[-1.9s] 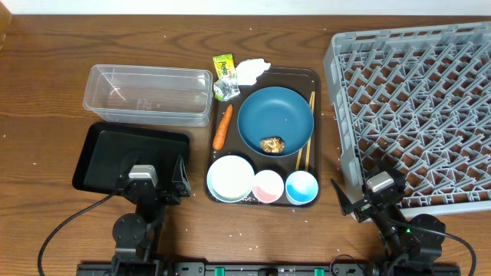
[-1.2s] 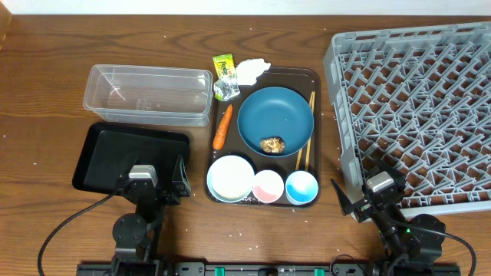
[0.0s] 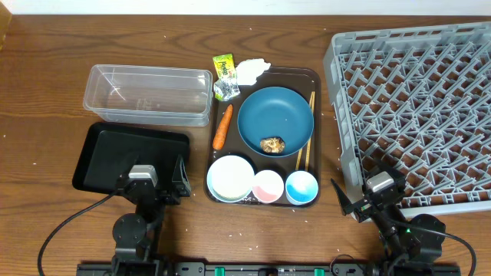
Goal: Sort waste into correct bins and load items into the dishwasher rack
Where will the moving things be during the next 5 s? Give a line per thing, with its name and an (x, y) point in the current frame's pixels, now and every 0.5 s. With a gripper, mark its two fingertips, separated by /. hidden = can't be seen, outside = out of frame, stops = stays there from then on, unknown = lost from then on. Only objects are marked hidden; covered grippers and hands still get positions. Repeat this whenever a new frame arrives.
pink cup: (268, 186) (268, 186) (268, 186) (268, 186) (268, 186) (268, 186) (268, 186) (268, 186) (268, 186) (270, 187) (263, 159)
robot's left gripper: (142, 159)/(179, 157) (142, 159)/(179, 157) (142, 159)/(179, 157) (143, 159)/(180, 157) (162, 152)/(197, 160) (165, 150)/(202, 157) (195, 138)/(226, 138) (214, 167)/(250, 174) (246, 179)/(265, 183) (254, 184)/(260, 186) (253, 169)/(253, 170)
robot's right gripper: (333, 179)/(370, 158) (333, 179)/(370, 158) (333, 179)/(370, 158) (334, 178)/(371, 157) (331, 178)/(368, 157) (341, 171)/(381, 147) (331, 143)/(358, 123) (352, 138)/(387, 145) (360, 138)/(396, 149) stops

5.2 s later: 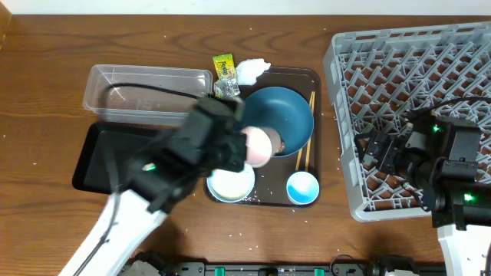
pink cup: (259, 146) (285, 142) (286, 155) (294, 148) (349, 114) (401, 132) (453, 150) (463, 159) stops
light blue cup: (302, 188) (302, 188) (302, 188) (302, 188) (302, 188) (302, 188) (302, 188) (302, 188) (302, 188) (299, 189) (286, 152)
robot's left gripper: (241, 143)/(242, 143) (270, 134)/(270, 135) (274, 145)/(274, 146) (269, 133)/(276, 146) (223, 124)/(247, 131) (222, 130)/(246, 137) (221, 131)/(245, 138) (226, 148)/(258, 160) (267, 169)/(296, 185) (282, 183)/(289, 186) (276, 153)/(276, 153)
robot's right gripper: (356, 137)/(389, 145) (329, 157)/(330, 122) (302, 183)/(296, 146) (295, 167)/(294, 142) (371, 123)/(391, 126) (459, 139)/(478, 157) (462, 146)/(473, 168) (459, 117)/(475, 150) (421, 118)/(448, 141) (419, 120)/(447, 143) (415, 117)/(443, 138)

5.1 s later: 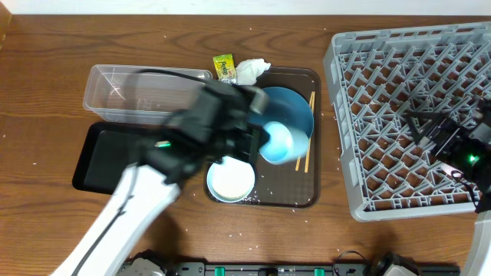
light blue cup: (283, 143) (280, 136) (282, 143) (328, 122) (376, 103) hidden hidden (488, 160) hidden hidden hidden
robot's left gripper: (266, 138)/(266, 138) (264, 131)/(265, 131) (268, 136)/(269, 136) (257, 124)/(272, 135) (248, 124)/(265, 131) (242, 131)/(263, 133) (247, 136)/(269, 139) (250, 135)/(273, 140) (215, 139)/(249, 141) (204, 156)/(237, 157) (215, 163)/(244, 163)
robot's right gripper: (406, 114)/(430, 126) (333, 145)/(337, 115) (287, 164)/(288, 134) (300, 150)/(308, 130) (436, 110)/(459, 121) outside outside outside (401, 110)/(432, 131) (382, 124)/(415, 137) (380, 124)/(414, 136)

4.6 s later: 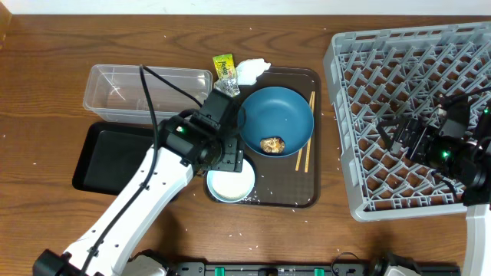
dark blue plate: (275, 121) (275, 121) (275, 121) (278, 120) (278, 120) (282, 138) (228, 141) (173, 143) (138, 148) (128, 150) (125, 149)
brown food scrap: (272, 145) (272, 145) (272, 145) (273, 143) (272, 144) (267, 159) hidden hidden hidden hidden hidden
robot's left gripper: (202, 159)/(235, 160) (226, 152)/(254, 152) (237, 138)/(262, 139) (242, 137)/(258, 137) (241, 137)/(249, 137) (246, 136)/(246, 136) (232, 121)/(233, 121) (141, 150)/(142, 150) (102, 158)/(103, 157) (114, 144)/(115, 144) (108, 143)/(109, 143)

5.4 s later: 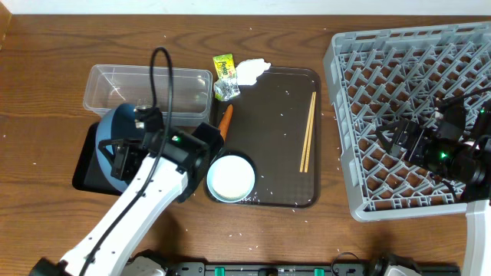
dark blue plate: (123, 147) (229, 113) (297, 93) (364, 74) (436, 56) (474, 64) (451, 79) (429, 85) (420, 87) stops
robot's left gripper: (102, 145)/(103, 145) (181, 116)/(182, 116) (227, 124)/(228, 125) (213, 123)/(248, 128) (209, 127)/(245, 132) (213, 131)/(248, 137) (214, 134)/(248, 140) (210, 139)/(245, 145) (207, 140)/(242, 146) (198, 146)/(234, 153) (191, 147)/(239, 157)
robot's right gripper: (379, 130)/(410, 143) (348, 127)/(369, 121) (302, 139)/(316, 126) (366, 100)/(366, 100) outside outside (481, 51)/outside (419, 53)/(457, 38) (322, 90)/(350, 82) (290, 127)/(306, 130) (290, 139)/(302, 142)

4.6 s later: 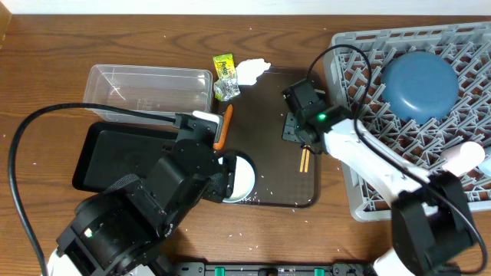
wooden chopstick: (307, 132) (308, 132) (308, 132) (306, 132) (303, 124) (325, 107) (354, 115) hidden hidden hidden hidden
wooden chopstick: (310, 132) (310, 132) (310, 132) (310, 133) (310, 133) (310, 133) (310, 133) (310, 133) (308, 131) (317, 127) (333, 122)
robot's right gripper: (289, 130)/(302, 133) (290, 139)/(302, 143) (288, 138)/(301, 140) (296, 137)/(308, 139) (298, 138)/(298, 138) (341, 103)/(341, 103) (338, 114)/(350, 112) (302, 128)/(311, 128) (305, 140)/(306, 140) (315, 118)/(315, 118) (356, 103)/(359, 102)

